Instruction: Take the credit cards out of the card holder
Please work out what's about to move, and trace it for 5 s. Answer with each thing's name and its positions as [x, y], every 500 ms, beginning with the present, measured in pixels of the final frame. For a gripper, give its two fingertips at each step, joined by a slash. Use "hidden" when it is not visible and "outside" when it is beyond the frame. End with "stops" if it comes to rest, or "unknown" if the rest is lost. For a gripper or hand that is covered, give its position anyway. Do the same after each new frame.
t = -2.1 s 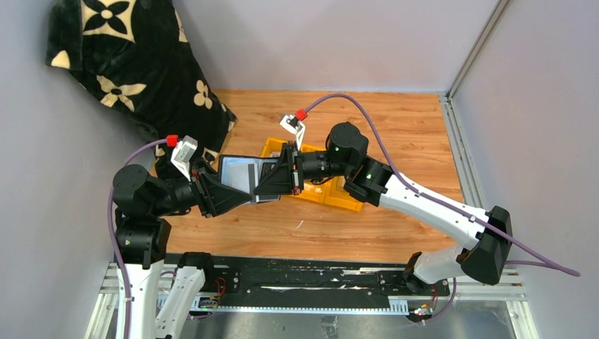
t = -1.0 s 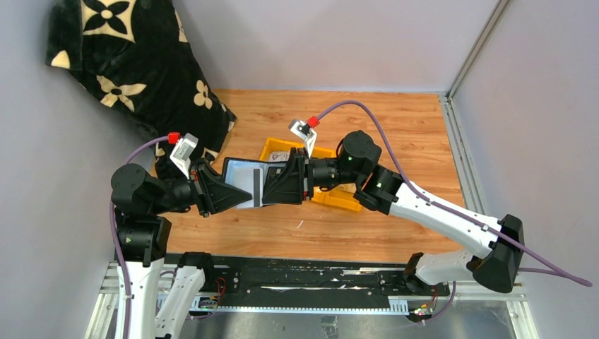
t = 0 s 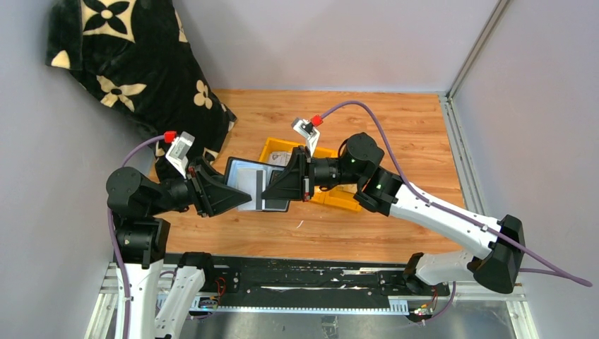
silver card with black stripe: [254, 189] [259, 192] [263, 193] [266, 194] [267, 193] [284, 192] [302, 169] [279, 155] [277, 155] [279, 158] [280, 161]
robot's left gripper: [250, 190]/[251, 196] [250, 191]/[250, 193] [250, 190]/[250, 192] [250, 189]/[250, 190] [249, 188]/[249, 189] [248, 186]/[248, 188] [245, 180]/[246, 181] [245, 183]/[246, 184] [245, 186]/[246, 187] [245, 187]/[246, 189] [245, 192]/[246, 194]
robot's right gripper: [261, 195]/[261, 195] [266, 197]/[266, 197] [272, 199]/[272, 199] [273, 203]/[271, 198] [268, 197]/[268, 196] [296, 193]/[296, 193] [308, 169]/[308, 169] [274, 154]/[274, 154] [273, 155]/[275, 156] [272, 148]/[284, 151] [293, 142]/[302, 133]

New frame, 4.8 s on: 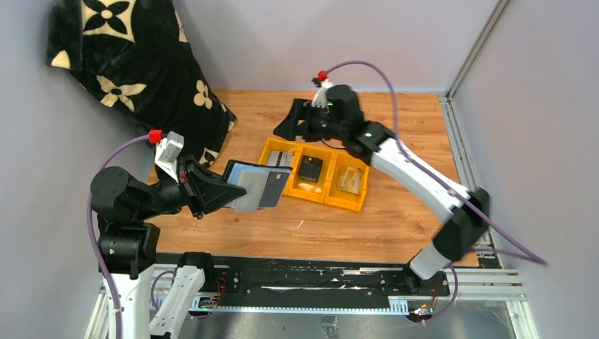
black card holder with clear sleeves: [256, 185] [258, 194] [255, 202] [255, 193] [254, 188] [254, 192] [254, 192] [256, 190] [259, 176] [256, 173] [256, 182]
black credit card: [273, 189] [275, 199] [273, 210] [273, 205] [270, 203] [265, 206] [266, 207] [267, 207] [259, 197] [253, 192] [249, 196]
robot's left gripper: [245, 188]/[245, 190] [246, 196]/[247, 198] [247, 204]/[247, 206] [247, 195]/[247, 217] [235, 190]/[244, 207] [237, 196]/[238, 197] [245, 209]/[245, 210] [241, 191]/[250, 215] [245, 188]/[250, 201] [248, 188]/[248, 188] [246, 196]/[247, 197]
robot's right gripper: [275, 131]/[292, 131] [291, 174]/[290, 154] [266, 212]/[261, 194] [258, 205]/[258, 204] [253, 187]/[253, 187] [252, 199]/[252, 193] [256, 207]/[255, 202] [252, 189]/[252, 188] [260, 171]/[260, 170] [254, 175]/[257, 167] [257, 176]/[259, 171]

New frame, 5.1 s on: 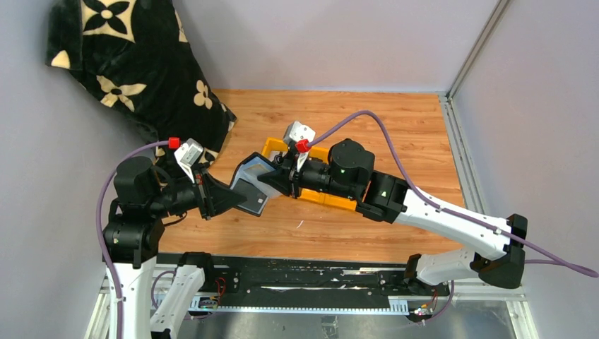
black card holder with clear sleeves: [256, 184] [256, 187] [258, 181] [250, 179] [241, 177] [240, 179] [250, 184] [250, 187] [252, 192] [250, 195] [250, 198]
black credit card: [249, 197] [245, 199] [243, 189] [238, 186] [234, 183] [233, 183] [240, 189] [240, 193] [244, 195] [246, 199] [247, 202]
robot's left gripper: [246, 197]/[247, 197] [238, 191]/[249, 205] [241, 193]/[249, 208] [244, 185]/[247, 194] [236, 176]/[236, 176] [239, 184]/[239, 184] [245, 191]/[246, 191] [247, 194]/[247, 194] [249, 193]/[251, 197] [249, 198]/[250, 201] [249, 201]/[249, 202]
robot's right gripper: [258, 176]/[260, 172] [263, 183]/[263, 182] [269, 179]/[269, 178] [264, 176]/[264, 176] [274, 168]/[280, 162] [260, 174]/[265, 164] [254, 196]/[257, 189] [249, 197]/[250, 193] [250, 198]/[250, 198] [252, 200]/[252, 200] [257, 201]/[256, 200]

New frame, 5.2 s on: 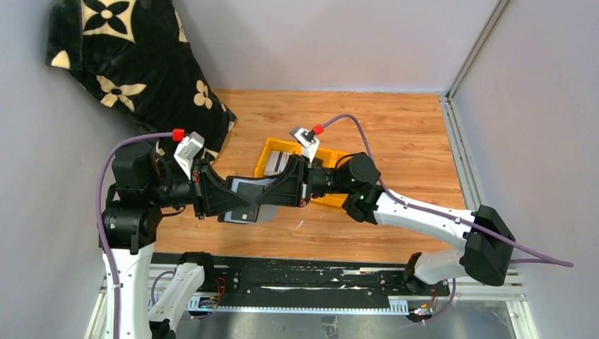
black card holder with clear sleeves: [250, 199] [249, 198] [244, 188] [239, 185] [242, 189] [243, 195] [245, 199] [248, 208] [250, 213] [246, 214] [244, 213]
black credit card: [247, 202] [254, 202] [285, 190] [314, 168] stops
robot's left gripper: [249, 202]/[249, 202] [249, 200]/[249, 201] [246, 190]/[246, 191] [238, 187]/[238, 188] [239, 192]/[239, 193] [239, 198]/[239, 199] [239, 202]/[239, 203] [239, 209]/[239, 210] [239, 210]/[239, 211] [233, 202]/[234, 203] [232, 201]/[233, 202]
robot's right gripper: [257, 199]/[257, 199] [264, 201]/[264, 201] [291, 186]/[291, 186] [320, 167]/[320, 167] [313, 163]/[313, 163] [310, 156]/[313, 156] [295, 134]/[309, 133] [284, 206]/[280, 190] [268, 214]/[267, 210] [257, 222]/[257, 222] [254, 228]/[254, 216]

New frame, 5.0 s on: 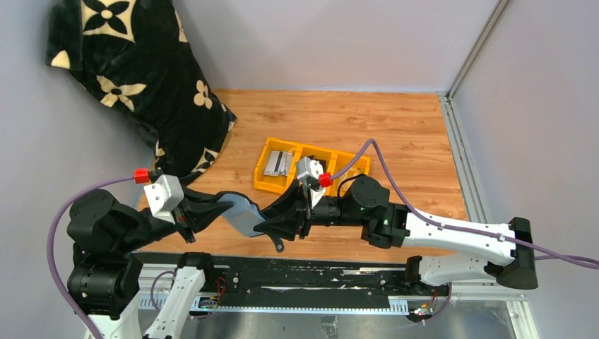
black card holder with clear sleeves: [243, 214] [247, 205] [246, 204] [247, 203] [247, 206] [244, 205] [246, 198] [242, 189] [240, 191] [248, 202] [256, 213]
robot's left gripper: [232, 201]/[233, 202] [231, 194]/[232, 195] [231, 195]/[232, 196] [231, 195]/[232, 197] [233, 195]/[234, 196] [235, 198]/[236, 200] [236, 195]/[243, 221] [222, 187]/[235, 208] [216, 184]/[222, 191] [224, 197]/[225, 199] [239, 205]/[240, 207]
robot's right gripper: [253, 227]/[253, 217] [267, 227]/[268, 216] [267, 216]/[268, 215] [263, 216]/[264, 204] [257, 223]/[258, 203] [246, 199]/[247, 195] [245, 187]/[246, 186] [242, 179]/[242, 178] [243, 183]/[244, 182] [251, 198]/[251, 196] [264, 221]/[264, 219]

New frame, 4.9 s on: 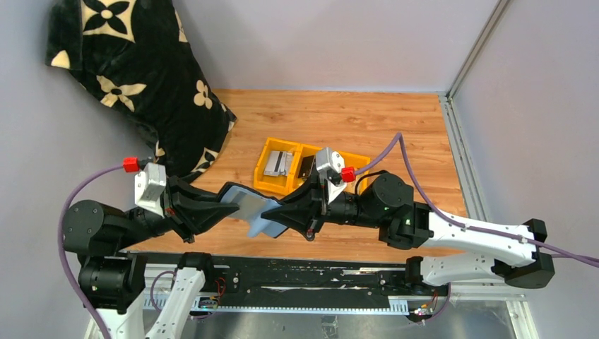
black card holder with clear sleeves: [254, 210] [260, 211] [259, 198] [256, 212] [252, 222] [254, 222] [256, 226] [255, 226] [253, 228] [253, 226] [255, 219]
robot's left gripper: [237, 201]/[238, 203] [240, 206]/[240, 208] [239, 198]/[239, 199] [238, 210]/[238, 212] [238, 213]/[238, 214] [240, 206]/[241, 222] [240, 207]/[240, 215] [241, 211]/[241, 211] [241, 206]/[242, 216] [243, 216]/[243, 221] [236, 211]/[236, 211]
robot's right gripper: [261, 215]/[261, 214] [273, 237]/[271, 220] [296, 215]/[300, 182] [258, 219]/[264, 190] [244, 230]/[244, 223] [252, 227]/[252, 227] [254, 230]/[254, 230] [254, 233]/[254, 233] [254, 233]/[254, 233] [252, 237]/[252, 237] [279, 250]/[274, 214]

